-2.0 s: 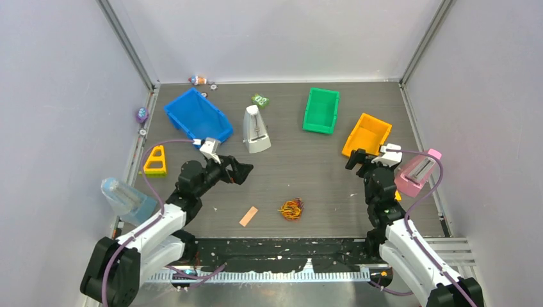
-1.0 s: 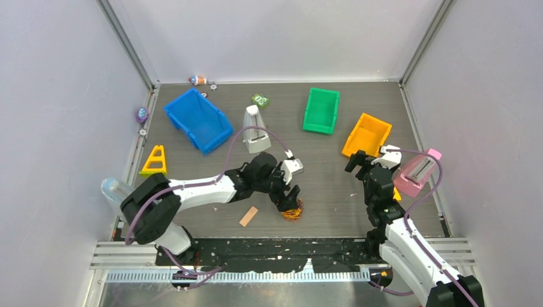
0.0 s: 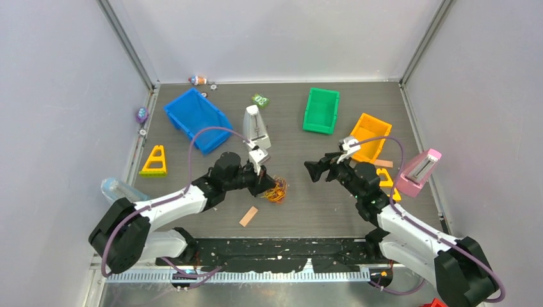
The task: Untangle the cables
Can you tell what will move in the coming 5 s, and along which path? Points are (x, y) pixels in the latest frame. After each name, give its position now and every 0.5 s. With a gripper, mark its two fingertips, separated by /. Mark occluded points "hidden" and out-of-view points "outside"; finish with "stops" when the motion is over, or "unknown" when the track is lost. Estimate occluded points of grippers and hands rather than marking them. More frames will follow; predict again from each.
yellow cable: (275, 191) (273, 186) (272, 182) (269, 175) (268, 180) (269, 183) (272, 176) (286, 162) (300, 165) (283, 176) (285, 176)
orange cable: (277, 189) (274, 185) (274, 180) (271, 173) (269, 178) (270, 181) (275, 173) (291, 161) (299, 164) (284, 175) (286, 175)
dark purple cable: (277, 188) (274, 184) (274, 179) (271, 172) (270, 178) (271, 182) (277, 173) (292, 158) (298, 161) (283, 173) (286, 174)
dark purple cable: (275, 188) (273, 184) (272, 179) (269, 172) (268, 178) (269, 180) (273, 172) (288, 159) (298, 162) (282, 174) (284, 174)
robot's left gripper: (275, 183)/(275, 183) (272, 178)/(272, 179) (273, 177)/(273, 177) (262, 167)/(262, 167) (263, 171)/(263, 171) (268, 175)/(268, 176) (258, 168)/(259, 168) (251, 163)/(252, 163) (256, 169)/(269, 179) (274, 172)/(285, 184) (282, 179)/(282, 179)
robot's right gripper: (306, 162)/(325, 154) (291, 179)/(303, 167) (277, 185)/(281, 178) (297, 162)/(298, 162) (287, 173)/(305, 161) (273, 189)/(283, 173) (284, 171)/(284, 170) (313, 158)/(313, 158) (298, 166)/(299, 165) (287, 174)/(287, 173) (287, 176)/(288, 175)

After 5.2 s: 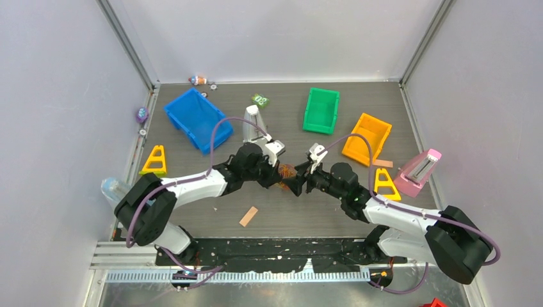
yellow cable: (286, 176) (280, 176) (279, 168) (282, 161) (278, 162) (273, 166) (271, 166) (274, 169) (283, 174) (286, 184) (284, 193)
orange cable: (287, 175) (281, 175) (281, 167) (304, 158) (310, 159) (295, 164) (310, 165) (320, 168) (308, 172) (295, 180) (287, 189)
dark purple cable: (287, 174) (282, 174) (281, 167) (287, 158) (287, 160) (279, 169) (289, 166) (298, 164) (293, 169) (285, 181) (282, 190)
dark purple cable: (285, 174) (279, 174) (277, 166) (266, 158) (257, 159) (256, 163) (247, 163) (244, 171) (260, 177) (271, 181) (269, 187)
robot's left gripper: (280, 178)/(281, 178) (275, 178)/(275, 178) (268, 169)/(269, 169) (240, 160)/(241, 160) (233, 161)/(233, 161) (241, 164)/(242, 165) (224, 161)/(225, 161) (208, 167)/(209, 167) (231, 161)/(248, 166) (270, 169)/(283, 186) (282, 173)/(289, 183)
robot's right gripper: (283, 180)/(294, 167) (281, 181)/(295, 168) (291, 169)/(292, 169) (332, 158)/(333, 159) (336, 158)/(341, 159) (298, 168)/(319, 161) (325, 159)/(326, 159) (361, 166)/(361, 166) (325, 158)/(325, 158) (299, 171)/(300, 171) (288, 181)/(289, 180)

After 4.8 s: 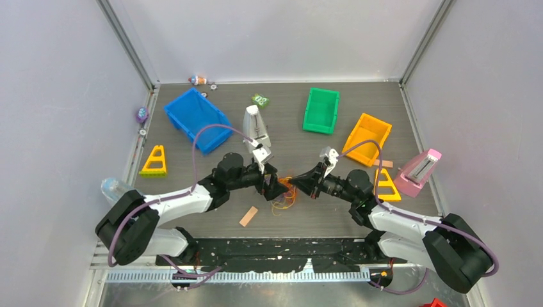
yellow cable: (284, 194) (283, 192) (278, 188) (273, 183) (268, 178) (256, 176) stops
orange cable: (288, 190) (284, 188) (283, 187) (283, 181) (283, 175) (289, 166) (312, 169) (309, 172) (297, 175) (287, 177) (285, 178)
dark purple cable: (283, 191) (280, 189) (277, 187) (271, 181) (266, 176) (282, 170) (279, 170) (280, 169) (283, 168) (286, 167) (288, 175)
dark purple cable: (271, 187) (265, 186) (264, 184) (259, 181) (254, 178) (244, 175) (246, 175) (248, 175) stops
robot's left gripper: (277, 171)/(288, 187) (284, 176)/(284, 177) (273, 172)/(274, 173) (265, 167)/(265, 167) (252, 160)/(252, 161) (224, 158)/(224, 158) (203, 167)/(204, 167) (212, 161)/(232, 161) (251, 166)/(267, 180) (263, 167)/(277, 185) (278, 174)/(278, 175)
robot's right gripper: (290, 179)/(290, 179) (287, 182)/(297, 168) (285, 181)/(296, 170) (281, 182)/(290, 174) (292, 173)/(293, 173) (331, 160)/(331, 160) (367, 164)/(367, 165) (333, 153)/(334, 153) (310, 144)/(310, 144) (297, 152)/(298, 152) (285, 162)/(293, 156)

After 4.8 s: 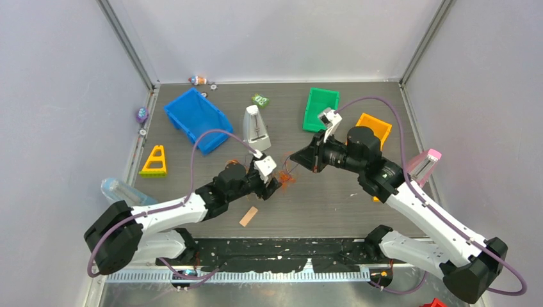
yellow cable: (255, 176) (262, 182) (264, 184) (263, 185) (263, 186) (263, 186) (263, 186) (261, 185) (254, 175) (247, 173) (244, 174)
orange cable: (285, 177) (284, 181) (284, 182) (284, 183) (283, 184) (282, 183) (280, 183) (276, 181) (253, 176) (238, 173) (235, 173)
dark purple cable: (286, 169) (293, 188) (294, 193) (294, 194) (290, 195) (292, 190) (291, 192) (299, 182) (311, 162) (323, 146) (305, 155)
dark purple cable: (249, 176) (255, 178) (257, 179) (256, 180) (255, 181) (255, 181) (255, 181) (254, 182) (249, 171) (243, 166) (242, 166)
robot's left gripper: (272, 169)/(282, 182) (270, 169)/(270, 169) (257, 164)/(264, 169) (277, 172)/(286, 182) (283, 181)/(287, 185) (280, 183)/(280, 183) (279, 181)/(279, 181) (275, 179)/(275, 180) (242, 168)/(243, 168) (218, 162)/(219, 162) (222, 161)/(222, 161)
robot's right gripper: (291, 157)/(292, 156) (289, 168)/(308, 160) (303, 188)/(316, 184) (298, 186)/(307, 183) (295, 183)/(298, 182) (298, 176)/(298, 176) (292, 179)/(302, 176) (300, 177)/(301, 177) (367, 153)/(368, 153) (410, 135)/(411, 136) (371, 140)/(395, 149)

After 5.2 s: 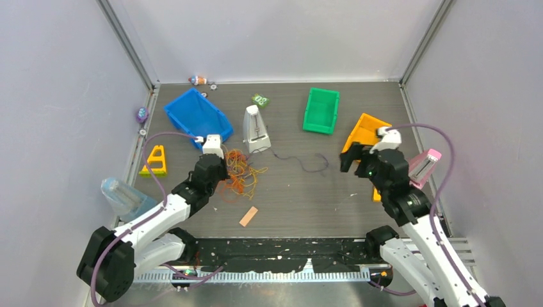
dark purple cable: (295, 160) (295, 160) (294, 160) (294, 160) (295, 160) (319, 152) (331, 154) (331, 161) (331, 168) (330, 174) (329, 172)
robot's right gripper: (341, 155)/(366, 157) (273, 173)/(288, 159) (243, 162)/(251, 152) (240, 158)/(241, 157) (253, 152)/(253, 152) (338, 126)/(338, 126) (343, 140)/(344, 140) (338, 164)/(343, 165) (325, 160)/(346, 166) (318, 153)/(340, 158) (328, 159)/(328, 159)

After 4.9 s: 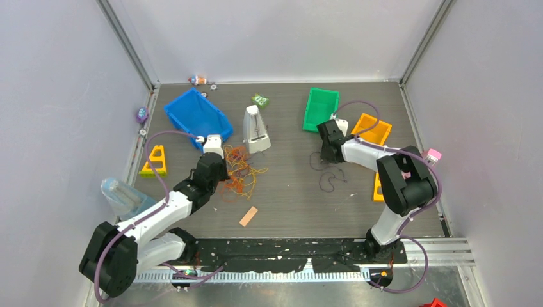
dark purple cable: (328, 172) (329, 172) (330, 172) (329, 170) (328, 168) (328, 166) (325, 159) (324, 153) (322, 130) (321, 118) (324, 119)
robot's right gripper: (327, 159)/(329, 159) (329, 151)/(334, 151) (325, 170)/(349, 173) (318, 165)/(340, 174) (321, 170)/(335, 189) (326, 158)/(337, 178) (319, 143)/(333, 158) (329, 155)/(330, 155) (323, 116)/(324, 116) (321, 107)/(322, 107) (316, 110)/(333, 109)

